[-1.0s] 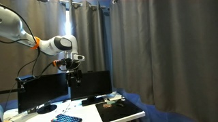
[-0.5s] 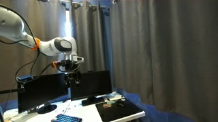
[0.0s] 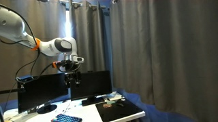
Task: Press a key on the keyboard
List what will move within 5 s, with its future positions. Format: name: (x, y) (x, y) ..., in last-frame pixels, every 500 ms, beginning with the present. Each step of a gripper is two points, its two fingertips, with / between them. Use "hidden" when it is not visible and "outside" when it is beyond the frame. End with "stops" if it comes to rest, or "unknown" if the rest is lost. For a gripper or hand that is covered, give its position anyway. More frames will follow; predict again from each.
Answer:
gripper: (78, 87)/(70, 88) (78, 88)/(69, 88) (65, 93)/(55, 92) (63, 97)/(52, 97) (63, 97)/(52, 97) (65, 100)/(55, 99) (66, 102)/(56, 102) (66, 102)/(57, 101) (66, 106)/(58, 105) (63, 109)/(60, 109) (63, 111)/(63, 111)

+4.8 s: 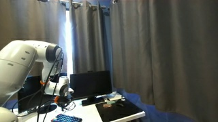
gripper: (63, 110)/(63, 110) (63, 111)/(63, 111) (64, 112)/(64, 112) (64, 113)/(64, 113) (64, 114)/(64, 114) (64, 114)/(64, 114) (64, 114)/(64, 114) (64, 114)/(64, 114) (65, 113)/(65, 113) (67, 110)/(64, 110) (69, 106)/(62, 106)

